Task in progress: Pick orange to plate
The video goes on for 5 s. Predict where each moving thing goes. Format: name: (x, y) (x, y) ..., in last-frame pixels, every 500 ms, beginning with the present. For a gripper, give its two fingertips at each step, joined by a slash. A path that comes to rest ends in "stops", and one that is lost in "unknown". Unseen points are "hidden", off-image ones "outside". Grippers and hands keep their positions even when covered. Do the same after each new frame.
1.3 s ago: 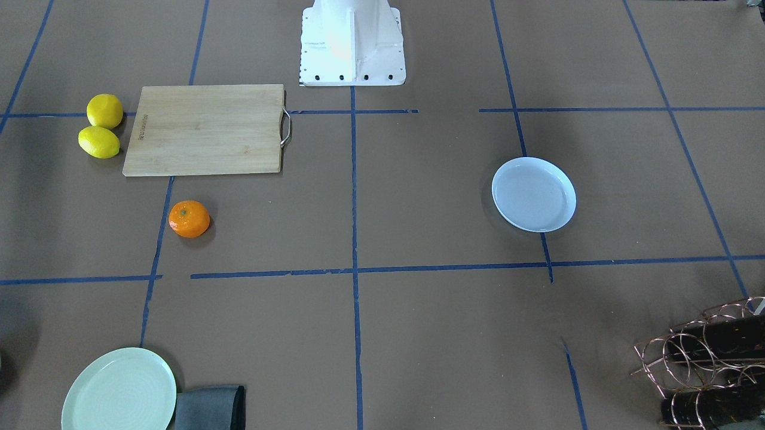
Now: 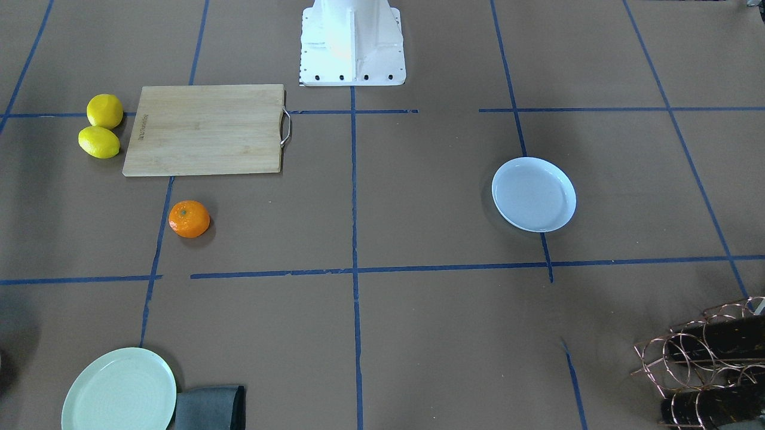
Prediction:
pale blue plate: (533, 193) (533, 193) (533, 193) (533, 193) (533, 193) (519, 194) (484, 197) (440, 199) (382, 202) (359, 203) (355, 204)
robot's left gripper: outside (733, 190)/(689, 174) (643, 197)/(605, 185) (608, 207)/(571, 197) (587, 208)/(555, 200) (577, 208)/(561, 203) (553, 201)/(552, 200) (471, 201)/(469, 200) (410, 203)/(409, 203) (398, 207)/(397, 207) (393, 205)/(389, 204)

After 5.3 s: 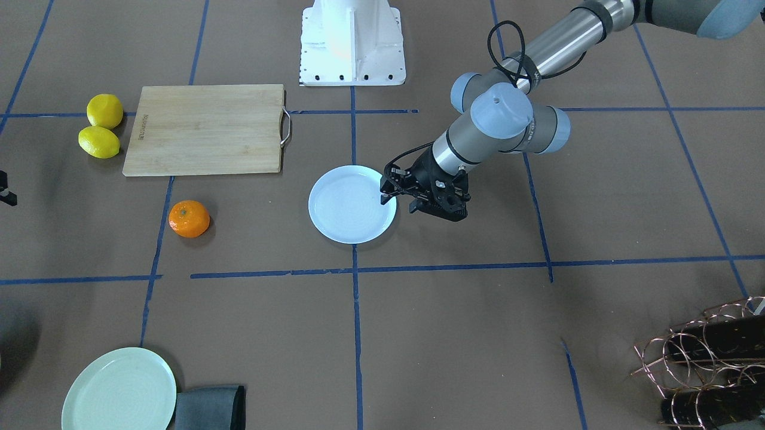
orange: (189, 219) (189, 219) (189, 219) (189, 219) (189, 219) (189, 219) (191, 219) (193, 220) (256, 211) (332, 201) (350, 201)
robot's left gripper: (405, 209)/(383, 202) (426, 209)/(399, 199) (431, 210)/(404, 201) (432, 210)/(405, 201) (434, 210)/(405, 200) (438, 210)/(403, 198) (438, 209)/(404, 197) (438, 207)/(404, 195) (484, 190)/(448, 173) (545, 175)/(512, 158) (552, 176)/(519, 160)
robot's right gripper: (9, 202)/outside (118, 204)/(72, 217) (183, 202)/(139, 209) (205, 204)/(161, 209) (206, 209)/(162, 214) (209, 214)/(165, 218) (213, 219)/(169, 222) (212, 221)/(174, 224) (267, 217)/(233, 219) (351, 203)/(318, 204) (369, 204)/(337, 205)

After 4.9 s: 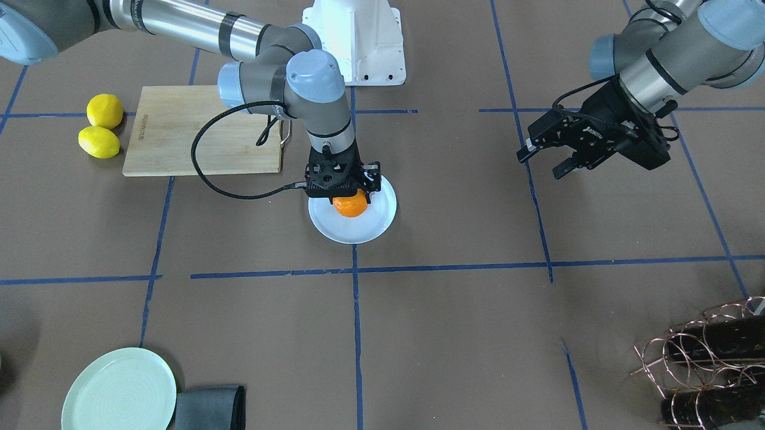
robot's left gripper: (552, 176)/(519, 160) (551, 176)/(517, 160) (551, 177)/(517, 161) (565, 184)/(531, 169) (650, 200)/(611, 183) outside/(729, 178) outside outside outside outside outside
robot's right gripper: (368, 204)/(336, 204) (369, 206)/(336, 207) (373, 204)/(332, 205) (320, 205)/(276, 206) (147, 215)/(98, 222) outside outside outside outside outside outside

